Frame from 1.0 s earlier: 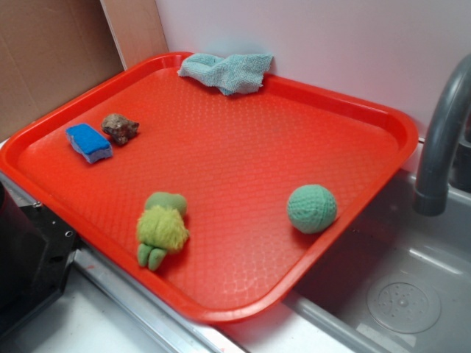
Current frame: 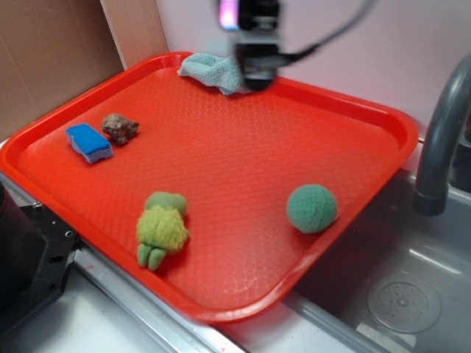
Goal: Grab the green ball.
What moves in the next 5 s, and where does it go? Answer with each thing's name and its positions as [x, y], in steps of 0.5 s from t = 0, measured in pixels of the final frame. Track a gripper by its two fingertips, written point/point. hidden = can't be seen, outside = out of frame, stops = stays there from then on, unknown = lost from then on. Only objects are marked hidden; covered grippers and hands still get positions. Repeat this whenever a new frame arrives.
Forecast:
green crocheted ball: [312, 209] [312, 209] [312, 209] [312, 209] [312, 209] [298, 223] [299, 223] [298, 220] [254, 169] [171, 77] [89, 1]
robot's right gripper: [243, 52]/[257, 95] [285, 57]/[292, 103] [300, 68]/[282, 123] [331, 119]/[291, 164] [351, 160]/[315, 203] [333, 204]/[293, 248] [331, 221]/[286, 268] [324, 237]/[293, 271] [284, 204]/[265, 230] [198, 50]/[197, 71] [109, 4]/[128, 16]

